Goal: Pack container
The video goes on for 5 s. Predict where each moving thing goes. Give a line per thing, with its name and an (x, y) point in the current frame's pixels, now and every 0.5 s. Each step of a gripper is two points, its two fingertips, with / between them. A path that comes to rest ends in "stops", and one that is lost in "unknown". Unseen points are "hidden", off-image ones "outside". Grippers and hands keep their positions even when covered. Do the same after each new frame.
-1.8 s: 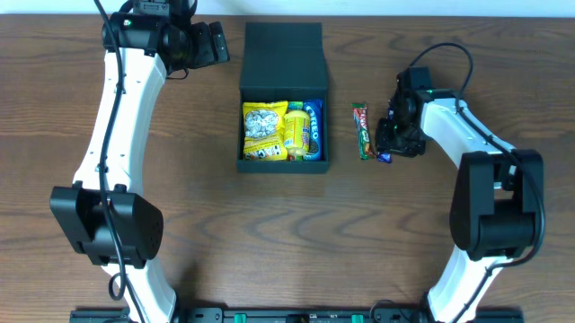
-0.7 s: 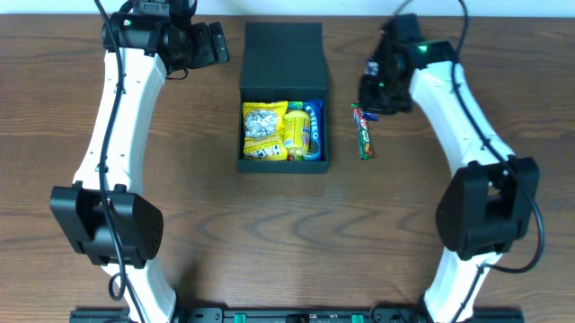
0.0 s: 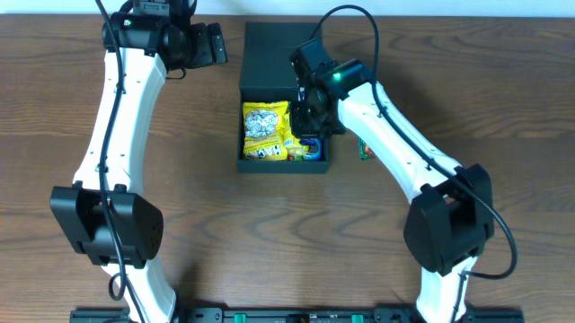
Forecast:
dark blue candy bar: (305, 115) (313, 122) (318, 127) stops
red and green candy bar: (363, 131) (363, 131) (363, 131) (363, 131) (362, 131) (360, 126) (344, 111) (321, 105) (316, 117) (314, 122) (314, 122)
left gripper: (225, 61)/(218, 24) (225, 61)/(218, 24) (225, 61)/(218, 24) (225, 61)/(218, 24) (225, 60)/(218, 23) (225, 59)/(218, 22) (225, 59)/(218, 22) (225, 59)/(218, 22) (225, 59)/(218, 22) (219, 54)/(212, 19) (215, 63)/(211, 46)
right gripper: (296, 120)/(312, 121) (297, 121)/(334, 125) (310, 125)/(359, 131) (342, 135)/(389, 140) (352, 138)/(380, 141) (353, 133)/(368, 134) (338, 118)/(353, 119) (313, 111)/(337, 113) (297, 118)/(345, 124) (327, 102)/(362, 109) (354, 96)/(361, 100)

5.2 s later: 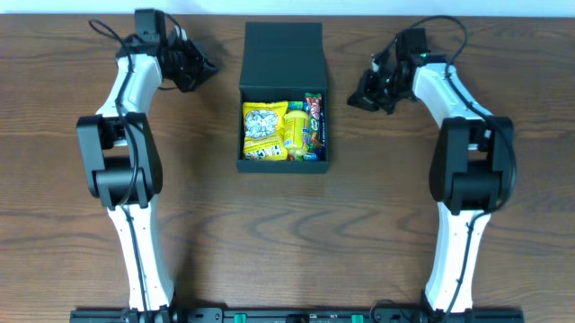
dark green box with hinged lid: (283, 98) (284, 98) (284, 98) (284, 90) (284, 85) (283, 84) (282, 99) (282, 118) (281, 130) stops
left gripper: (217, 71)/(214, 66) (241, 77)/(239, 72) (243, 81)/(242, 76) (244, 71)/(242, 65) (240, 53)/(238, 44) (234, 37)/(232, 22) (233, 49)/(232, 37) (234, 68)/(232, 60) (259, 102)/(260, 95) (287, 140)/(291, 134) (292, 149)/(297, 142)
right gripper: (349, 101)/(352, 105) (332, 90)/(336, 94) (328, 88)/(331, 94) (327, 74)/(329, 81) (330, 56)/(331, 65) (334, 41)/(334, 54) (340, 61)/(342, 73) (347, 90)/(350, 100) (348, 144)/(353, 152) (337, 204)/(342, 212) (324, 193)/(327, 199)

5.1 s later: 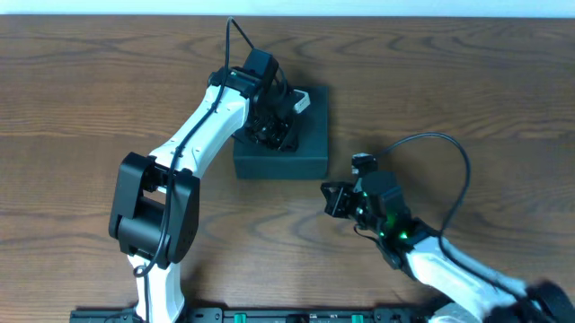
left gripper: (292, 149)/(296, 143) (291, 149)/(296, 143) (273, 183)/(285, 167) (255, 217)/(274, 191) (239, 243)/(263, 208) (228, 238)/(251, 197) (208, 246)/(216, 200) (204, 250)/(208, 203) stops
right gripper: (322, 187)/(323, 193) (320, 170)/(318, 177) (338, 206)/(330, 196) (355, 243)/(341, 215) (369, 274)/(351, 232) (370, 280)/(352, 240) (370, 281)/(352, 241) (370, 281)/(352, 241) (370, 281)/(352, 241) (373, 279)/(358, 238) (387, 269)/(383, 226)

